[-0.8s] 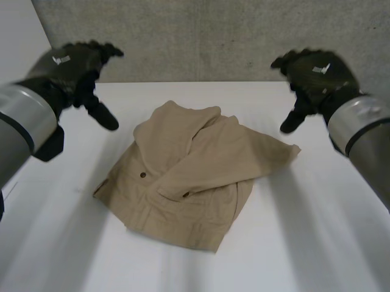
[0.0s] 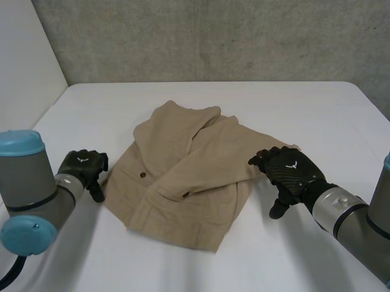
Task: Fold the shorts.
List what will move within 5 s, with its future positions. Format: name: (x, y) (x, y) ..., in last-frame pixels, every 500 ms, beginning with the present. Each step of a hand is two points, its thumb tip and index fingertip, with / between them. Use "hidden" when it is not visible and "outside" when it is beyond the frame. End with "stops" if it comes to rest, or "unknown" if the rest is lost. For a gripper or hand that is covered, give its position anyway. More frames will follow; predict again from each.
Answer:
khaki shorts: (190, 173) (184, 174) (178, 176) (173, 177) (178, 176) (206, 168) (221, 163) (224, 161) (221, 144) (210, 149) (204, 46)
left robot hand: (99, 199)/(105, 167) (145, 200)/(159, 159) (192, 201)/(213, 150) (207, 195)/(231, 135) (116, 167)/(127, 104) (104, 176)/(111, 116) (126, 212)/(138, 160) (157, 210)/(161, 172) (144, 150)/(146, 131) (127, 106)/(135, 88) (113, 2)/(122, 0)
right robot hand: (274, 215)/(250, 162) (280, 210)/(257, 157) (285, 206)/(264, 153) (281, 207)/(260, 154) (254, 206)/(232, 162) (293, 145)/(285, 124) (285, 205)/(268, 152) (274, 211)/(263, 189) (296, 140)/(285, 119) (288, 96)/(274, 77) (294, 5)/(286, 0)

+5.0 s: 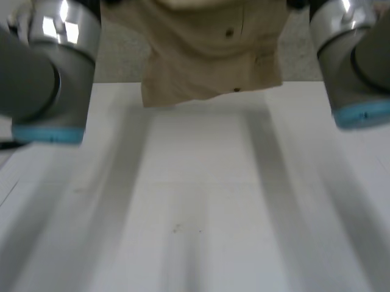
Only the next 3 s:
khaki shorts: (204, 46) (202, 128) (200, 165) (200, 168) (204, 174) (209, 186) (212, 196)
left robot hand: (113, 2)/(122, 0) (121, 155)/(136, 116) (128, 227)/(139, 187) (136, 223)/(139, 202) (119, 215)/(128, 193) (109, 216)/(126, 185) (126, 216)/(144, 184)
right robot hand: (294, 5)/(286, 0) (284, 145)/(275, 133) (284, 200)/(276, 187) (286, 200)/(279, 186) (302, 193)/(292, 180) (312, 205)/(293, 187) (302, 232)/(274, 204)

